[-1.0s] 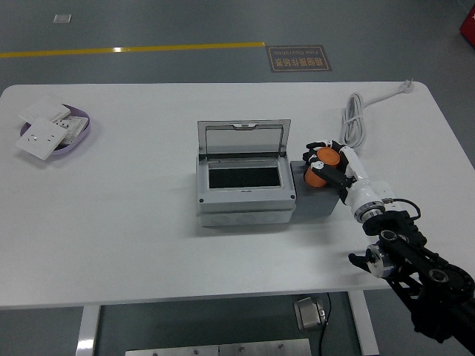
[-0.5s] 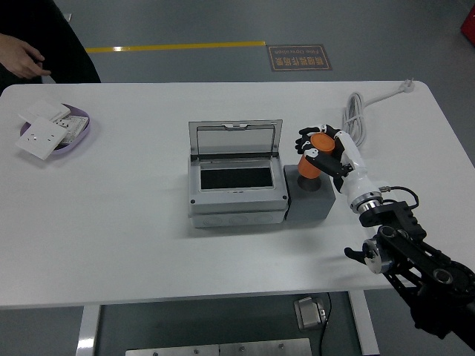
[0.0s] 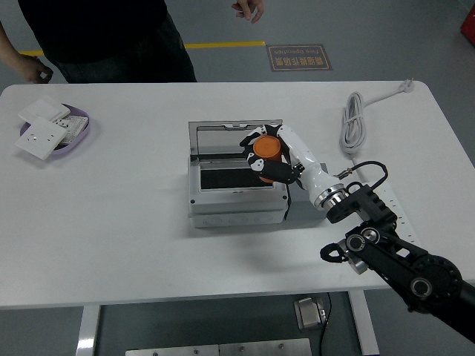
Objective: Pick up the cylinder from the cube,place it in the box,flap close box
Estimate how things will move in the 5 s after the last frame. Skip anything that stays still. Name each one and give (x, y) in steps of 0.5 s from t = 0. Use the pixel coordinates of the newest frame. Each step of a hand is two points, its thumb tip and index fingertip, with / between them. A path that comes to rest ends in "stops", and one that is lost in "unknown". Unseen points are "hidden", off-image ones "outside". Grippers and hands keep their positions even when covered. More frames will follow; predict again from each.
orange cylinder: (268, 158) (231, 169) (235, 172) (234, 172) (238, 180) hidden hidden hidden hidden hidden hidden
gray box with transparent hinged lid: (237, 176) (237, 176) (237, 176) (237, 176) (237, 176) (237, 176) (237, 176) (237, 185) stops
black and white robot hand: (250, 163)/(241, 144) (212, 183)/(205, 167) (223, 186)/(216, 170) (223, 185)/(213, 168) (212, 169)/(211, 147) (205, 127)/(205, 105) (222, 127)/(226, 108) (229, 165)/(228, 142) (229, 185)/(226, 165) (267, 145)/(262, 130) (320, 117)/(312, 96)
human hand on the left: (51, 73)/(45, 82) (180, 104)/(173, 128) (206, 149)/(188, 165) (206, 149)/(189, 165) (206, 149)/(189, 166) (206, 149)/(189, 166) (206, 149)/(189, 166) (205, 149)/(189, 166) (185, 110)/(172, 134) (68, 30)/(61, 54) outside
human hand on the right: (249, 19)/(253, 22) (255, 122)/(281, 138) (260, 143)/(283, 157) (262, 145)/(282, 158) (263, 145)/(283, 157) (262, 146)/(282, 160) (261, 146)/(282, 160) (263, 143)/(283, 157) (258, 123)/(279, 139) (160, 73)/(167, 81) outside

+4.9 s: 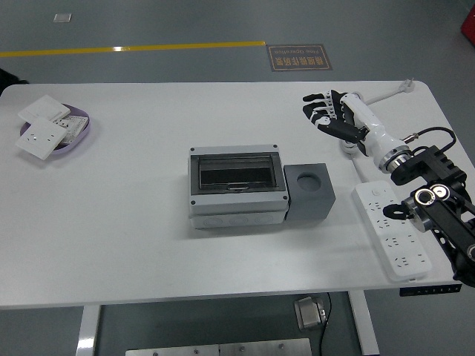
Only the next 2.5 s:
black and white robot hand: (312, 119)/(303, 99) (354, 109)/(350, 85) (362, 107)/(363, 81) (369, 105)/(371, 77) (371, 106)/(374, 79) (377, 107)/(381, 81)

